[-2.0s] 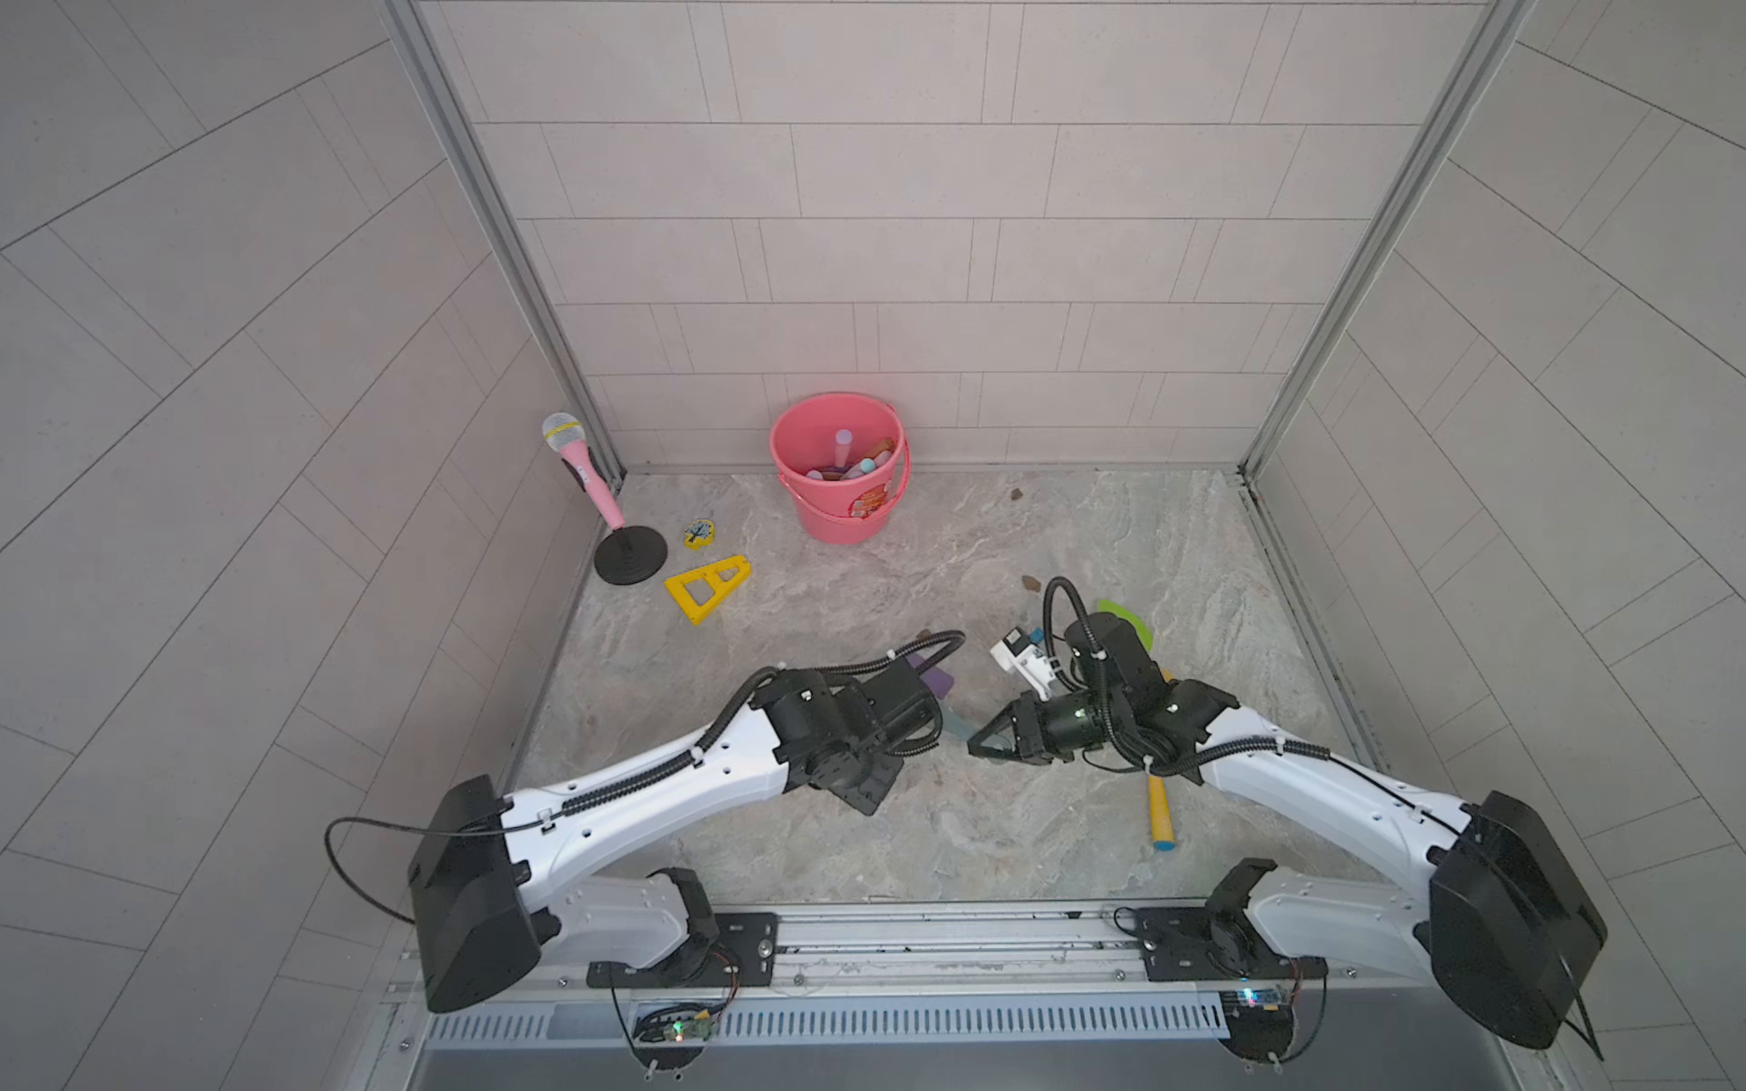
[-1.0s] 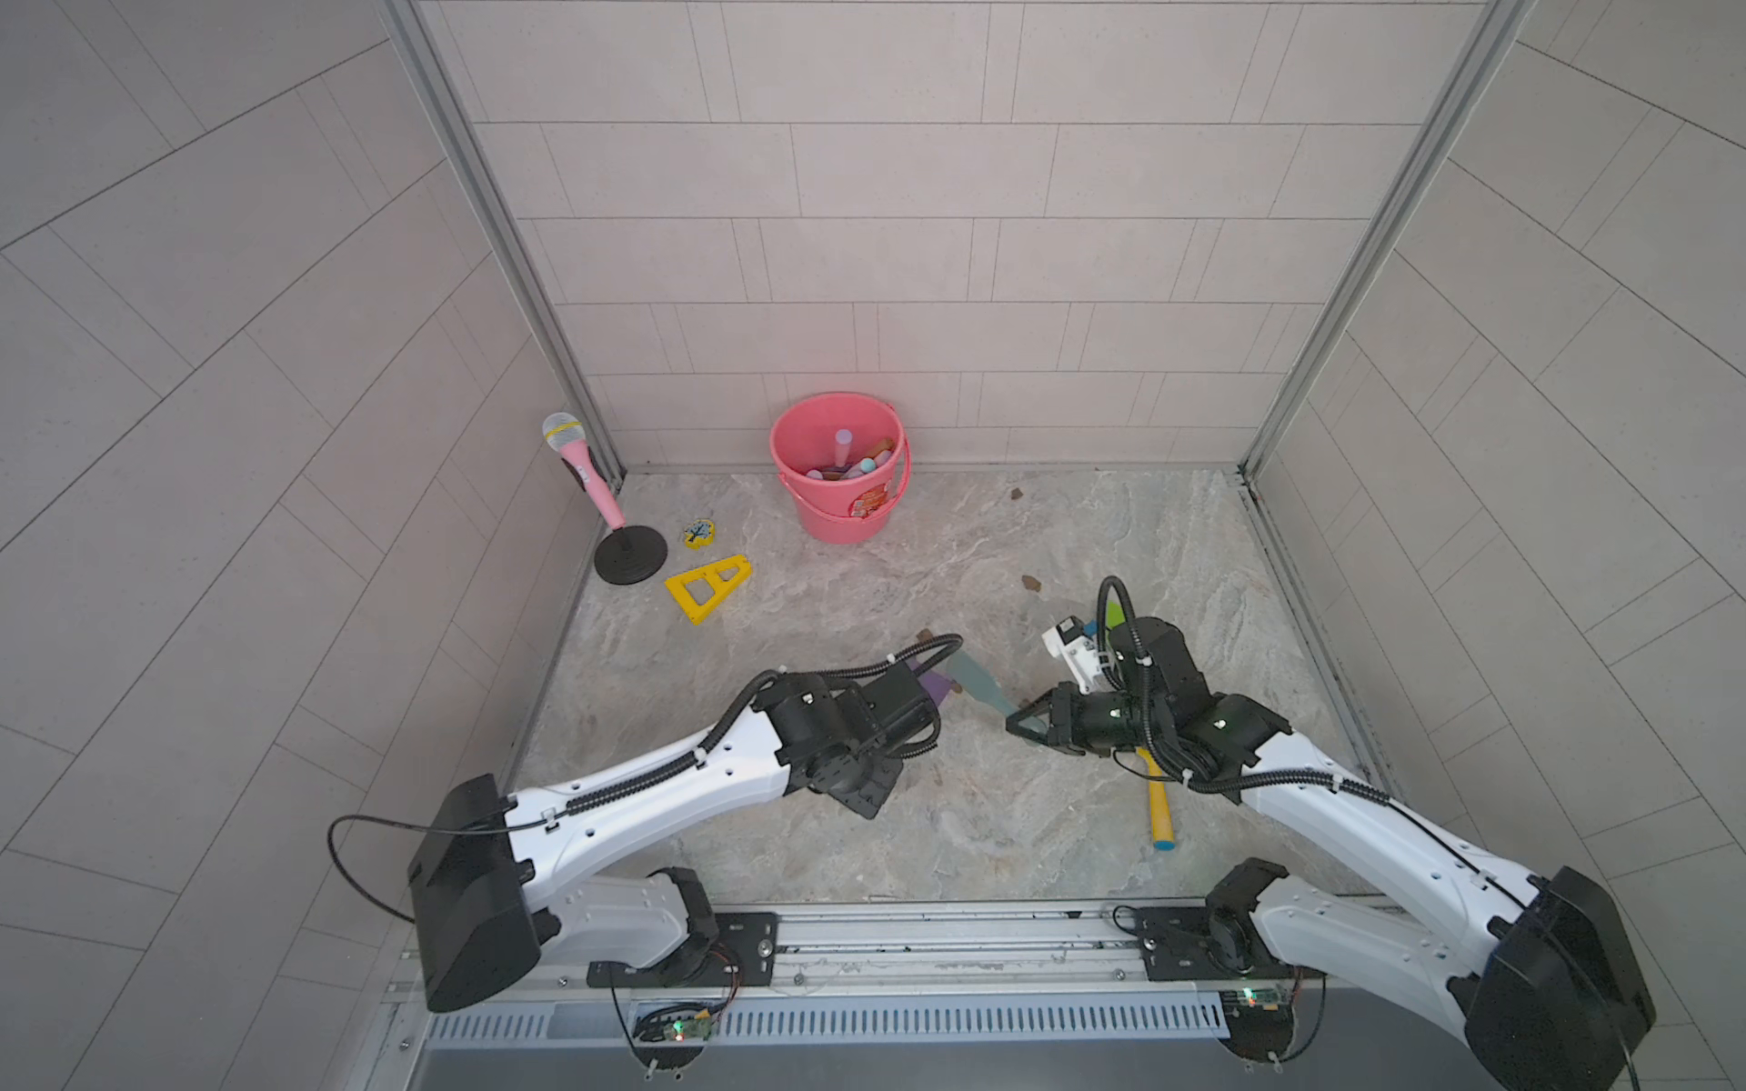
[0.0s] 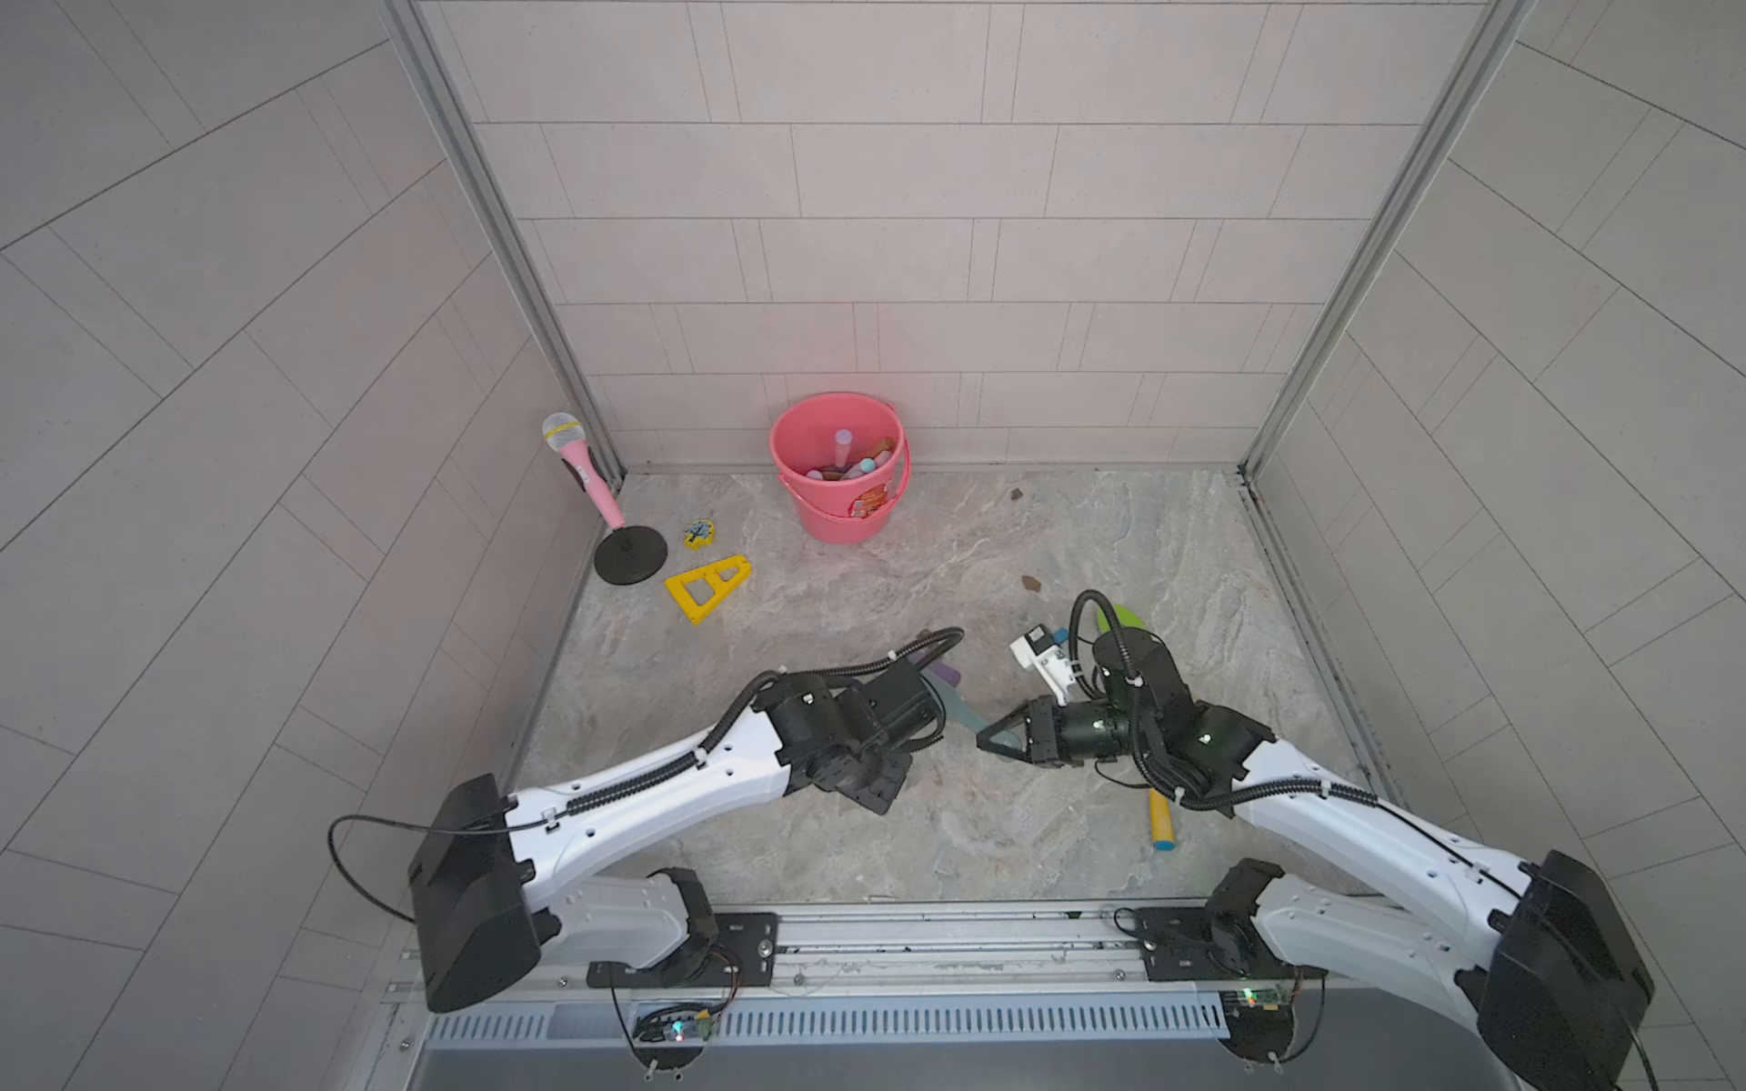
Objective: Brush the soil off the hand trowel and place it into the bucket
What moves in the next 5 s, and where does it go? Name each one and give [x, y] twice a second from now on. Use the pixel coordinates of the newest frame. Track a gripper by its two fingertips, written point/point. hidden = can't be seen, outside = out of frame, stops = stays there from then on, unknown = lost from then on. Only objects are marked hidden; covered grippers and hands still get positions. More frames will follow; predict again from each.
teal brush: [969, 723] [985, 718] [1034, 687] [952, 744] [961, 714] [966, 715] [953, 726] [947, 712] [953, 694] [1012, 659] [1052, 645]
purple trowel with pink handle: [911, 715] [907, 704] [898, 676] [866, 726] [865, 752] [872, 748] [870, 737] [864, 729] [856, 712] [841, 656] [820, 555]
robot's left gripper: [864, 768]/[883, 778] [863, 768]/[881, 778] [858, 739]/[879, 746] [829, 785]/[851, 788] [842, 807]/[864, 807] [844, 794]/[866, 792] [857, 801]/[879, 799] [834, 792]/[855, 794] [833, 771]/[853, 778] [817, 764]/[837, 773] [812, 605]/[833, 601]
robot's right gripper: [979, 739]/[981, 740] [1002, 718]/[1004, 718] [1047, 717]/[1049, 716] [972, 762]/[972, 759] [972, 729]/[972, 726] [1004, 717]/[1004, 714] [978, 717]/[978, 714] [1010, 658]/[1012, 655] [944, 724]/[945, 724] [982, 685]/[983, 686] [1064, 670]/[1065, 671]

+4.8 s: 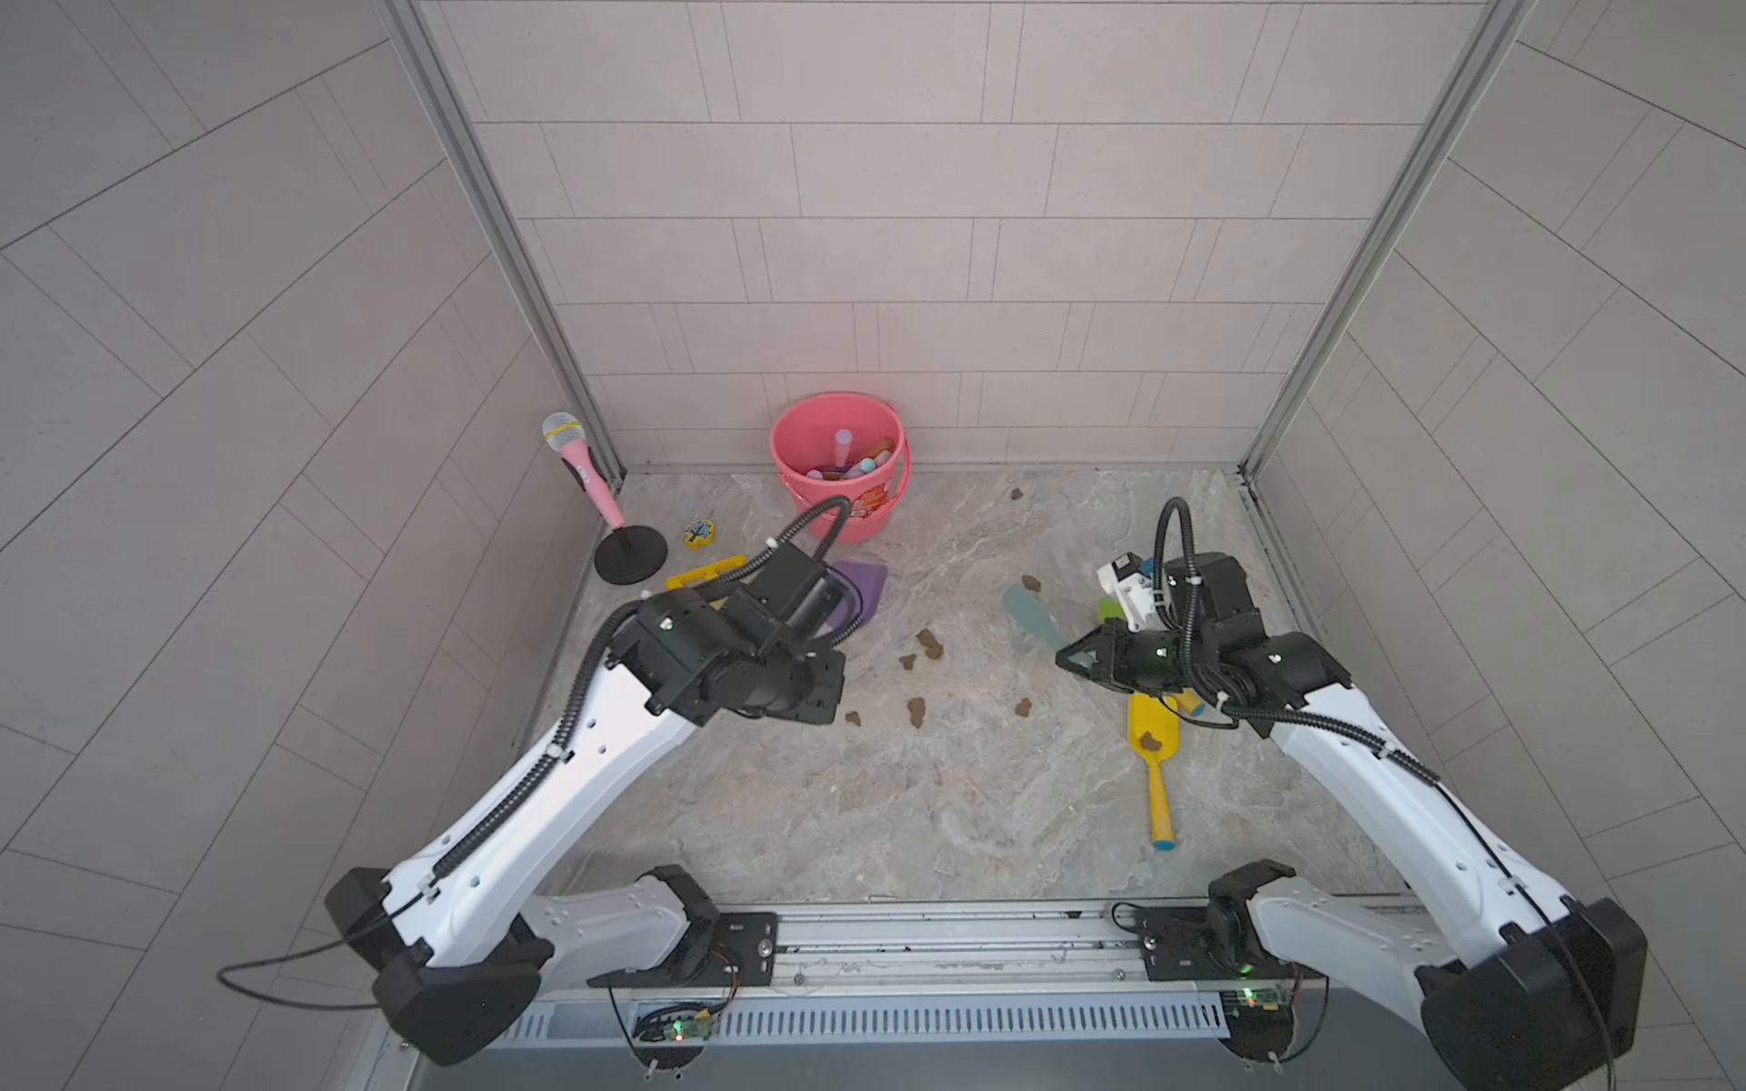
teal brush: [1048, 638] [1059, 651] [1074, 648] [1100, 649] [1185, 634] [1270, 620] [1267, 627] [1228, 640] [1225, 639] [1217, 641] [1161, 642]
purple trowel with pink handle: [832, 622] [811, 481] [824, 454] [827, 459] stops
yellow trowel with blue tip: [1157, 766] [1157, 766] [1157, 766] [1157, 766] [1157, 766] [1157, 766] [1158, 765] [1157, 764] [1144, 765] [1098, 752] [978, 696]
robot's left gripper: [810, 691]/[832, 694] [823, 522]/[837, 509] [837, 443]/[842, 426] [843, 453]/[847, 429] [833, 448]/[849, 404] [983, 617]/[1031, 602] [1113, 793]/[1166, 806] [1139, 801]/[1189, 818] [1128, 807]/[1149, 815] [1068, 801]/[1088, 809] [946, 749]/[967, 756]
robot's right gripper: [1059, 658]/[1061, 658] [1071, 673]/[1073, 673] [1086, 673]/[1088, 674] [1096, 679]/[1098, 680] [1106, 659]/[1108, 660] [1237, 623]/[1238, 625] [1269, 645]/[1270, 647] [1213, 665]/[1215, 667] [1215, 665]/[1217, 667] [1213, 667]/[1215, 669] [1164, 662]/[1165, 664]

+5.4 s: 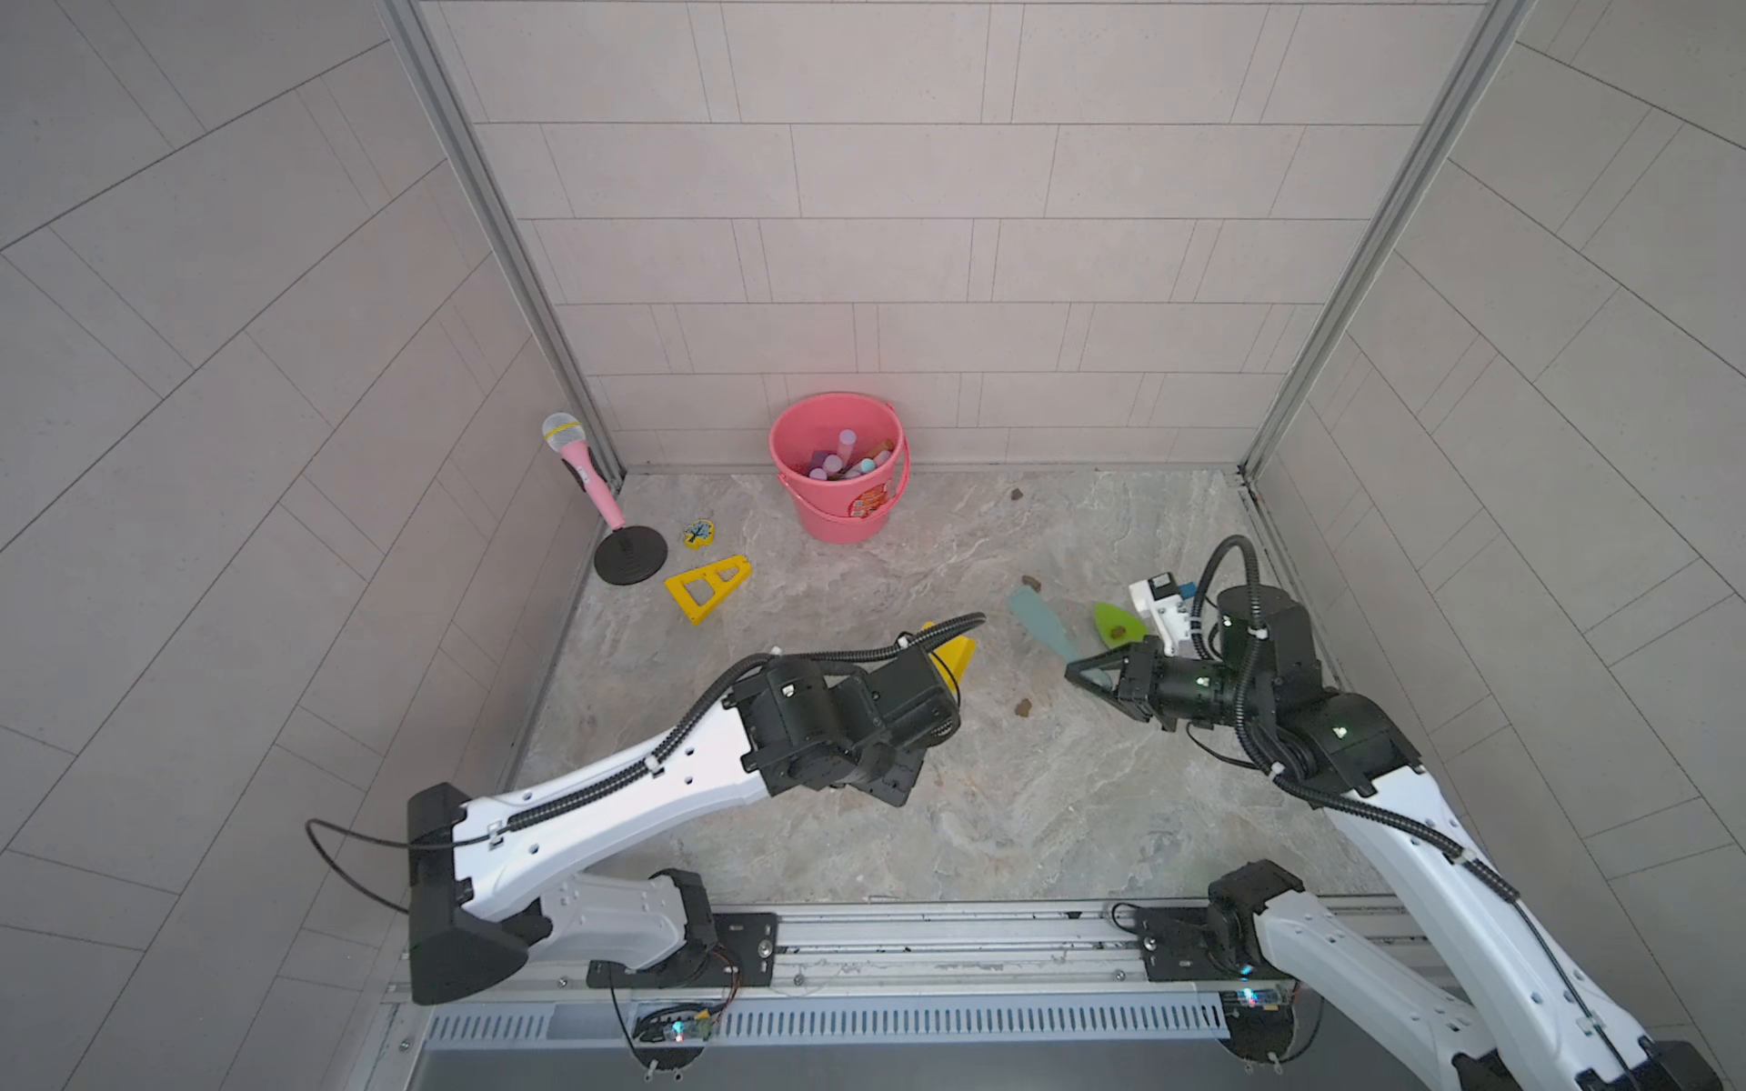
teal brush: [1058, 646] [1010, 695] [970, 739] [969, 751] [999, 704] [983, 727] [991, 712] [990, 712] [1026, 693] [1007, 711] [968, 730]
yellow trowel with blue tip: [919, 698] [901, 726] [888, 746] [892, 741] [892, 739] [892, 739] [892, 738] [890, 736] [883, 714] [876, 715] [874, 730]
robot's left gripper: [881, 753]/[901, 762] [845, 781]/[864, 793] [851, 782]/[870, 793] [854, 786]/[873, 796] [856, 784]/[874, 794] [855, 786]/[874, 795] [855, 785]/[874, 794] [859, 782]/[878, 791] [851, 769]/[871, 776] [855, 763]/[876, 764] [849, 787]/[870, 788]
robot's right gripper: [1068, 672]/[1070, 673] [1020, 719]/[1021, 720] [972, 762]/[973, 762] [974, 772]/[975, 772] [1013, 730]/[1014, 730] [978, 769]/[980, 769] [1022, 720]/[1024, 721] [983, 759]/[985, 759] [1063, 693]/[1065, 694] [1022, 733]/[1024, 730] [973, 749]/[972, 746]

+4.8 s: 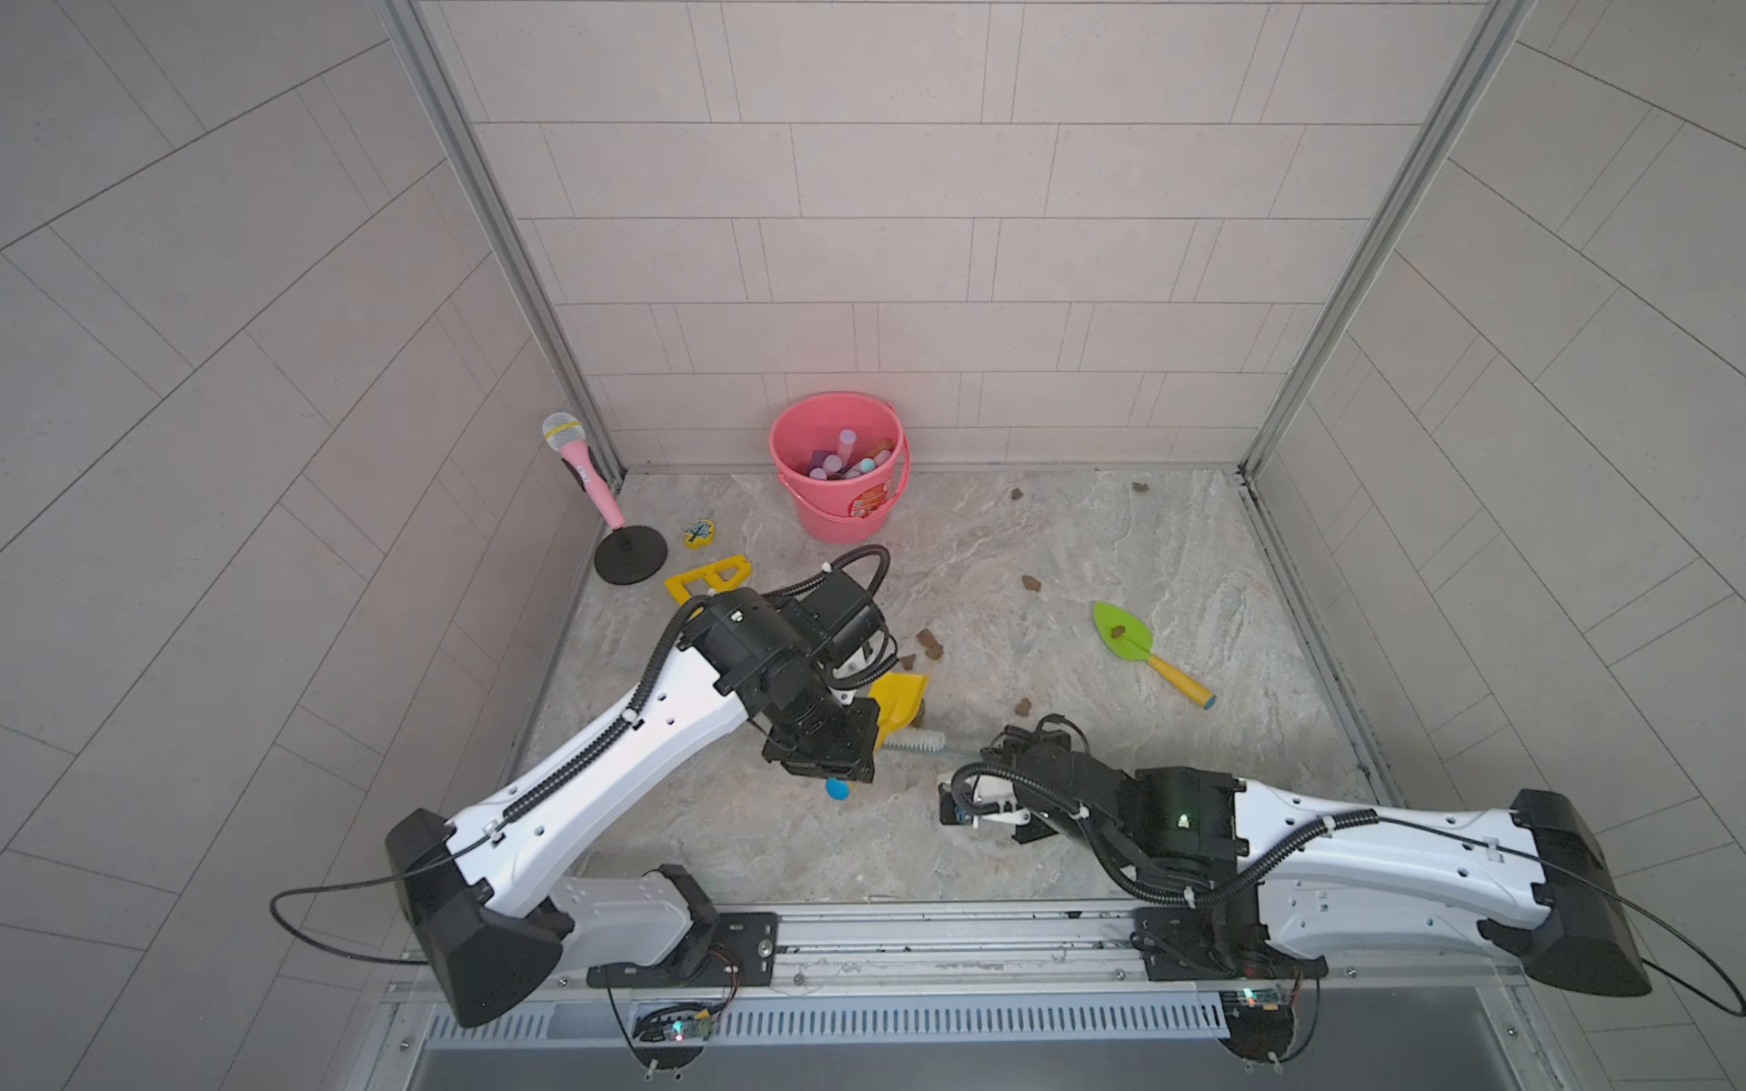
teal brush: [958, 747] [985, 704] [1012, 661] [1055, 624] [1077, 632] [1091, 644] [1091, 649] [1097, 649] [1118, 624] [1175, 568] [1193, 564]
yellow trowel with blue tip: [873, 731] [875, 730] [878, 728] [854, 576] [853, 465] [843, 428] [840, 436] [838, 450] hidden [827, 472] [827, 472]
robot's left gripper: [851, 779]/[872, 780] [855, 785]/[876, 786] [856, 783]/[877, 784] [853, 620]/[872, 612] [863, 482]/[871, 465] [869, 415]/[870, 397] [860, 427]/[860, 410] [855, 446]/[855, 407] [826, 439]/[853, 377] [913, 623]/[978, 600] [1061, 712]/[1127, 709]
robot's right gripper: [986, 755]/[987, 752] [973, 732]/[973, 729] [1027, 681]/[1027, 678] [1072, 640]/[1075, 638] [1083, 668]/[1086, 667] [1096, 680]/[1099, 679] [1099, 686]/[1101, 685] [1101, 687]/[1103, 687] [1118, 666]/[1121, 666] [1175, 599]/[1178, 600] [1177, 571]/[1180, 573]

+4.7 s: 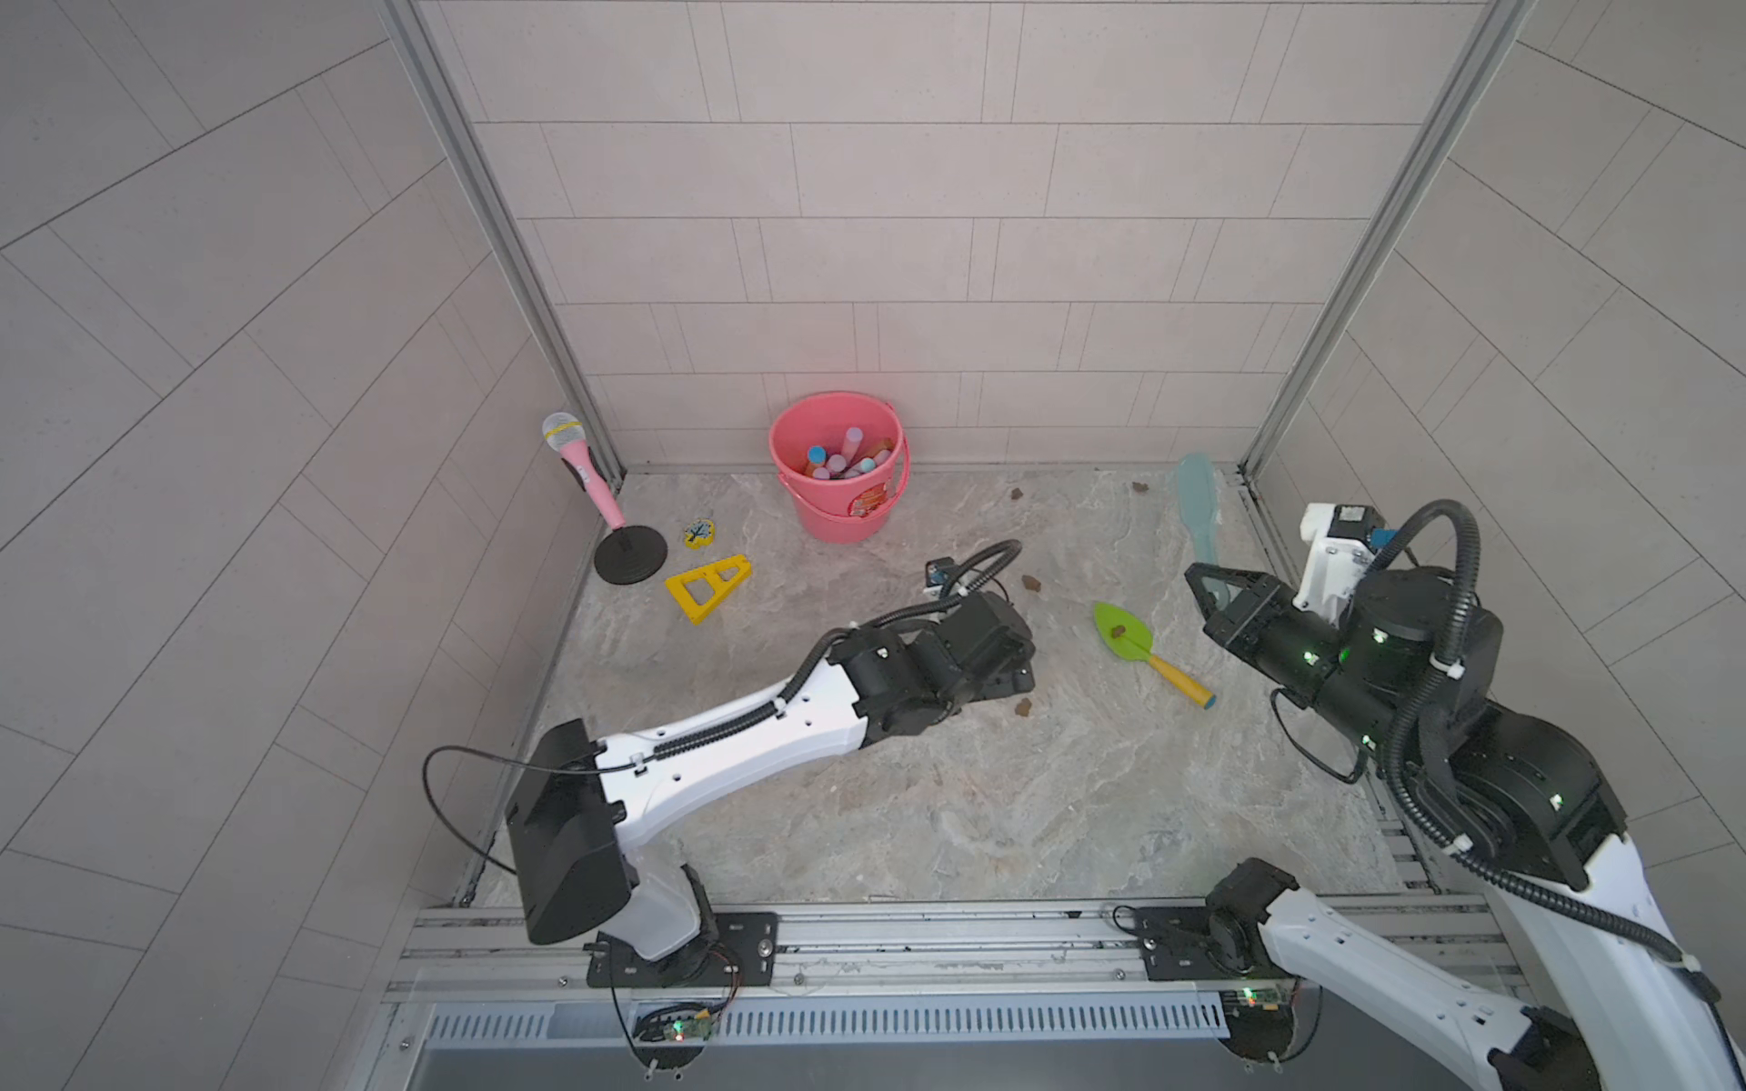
teal brush: [1203, 543] [1186, 578] [1180, 596] [1185, 600] [1194, 600] [1205, 603] [1214, 606] [1223, 608] [1202, 604] [1101, 614] [977, 691]
green trowel with yellow handle: [1149, 655] [1143, 657] [1134, 659] [1127, 662] [1127, 666] [1130, 668] [1132, 668] hidden hidden [950, 672] [883, 698]
robot's left gripper: [951, 662]/[1021, 650] [1112, 710]/[1175, 706] [1138, 684]/[1206, 676] [1145, 684]/[1187, 678] [1126, 694]/[1159, 692] [1104, 694]/[1148, 699] [1101, 701]/[1146, 713] [1106, 717]/[1124, 723] [1049, 723]/[1068, 729] [911, 732]/[930, 738] [829, 759]/[848, 768]
robot's right gripper: [1187, 570]/[1189, 571] [1181, 590]/[1182, 592] [1163, 622]/[1165, 624] [1173, 625]/[1175, 627] [1183, 625]/[1184, 628] [1187, 628]/[1189, 630] [1197, 632]/[1199, 634] [1206, 636]/[1207, 638] [1214, 637]/[1216, 639] [1085, 632]/[1087, 633] [987, 719]/[988, 719]

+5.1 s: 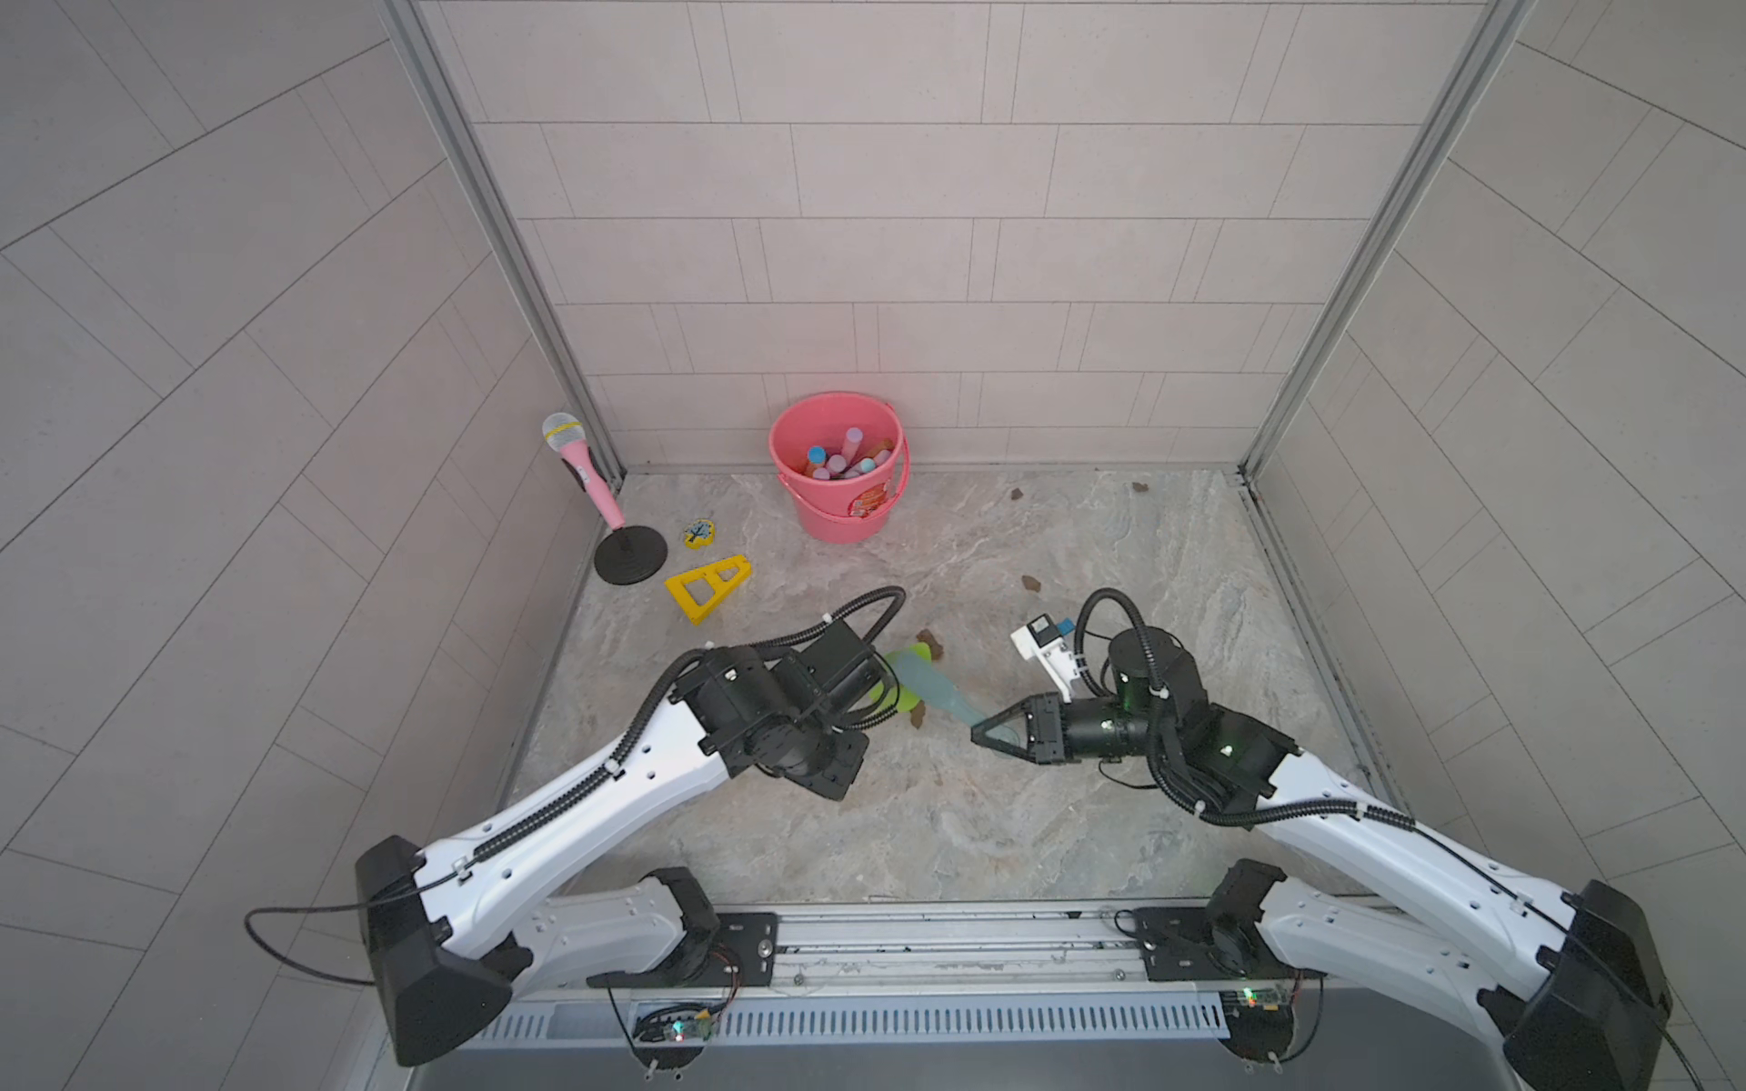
teal brush: [958, 712] [944, 736] [969, 698] [947, 731] [971, 706] [963, 712] [959, 722] [1013, 688] [976, 705] [938, 723] [977, 693]
robot's right gripper: [973, 733]/[974, 733] [951, 754]/[953, 754] [982, 723]/[983, 724] [959, 752]/[961, 752] [984, 730]/[985, 730] [978, 738]/[979, 738] [960, 752]/[962, 752] [1044, 706]/[1046, 706] [977, 759]/[978, 756] [959, 726]/[960, 723] [998, 708]/[999, 705]

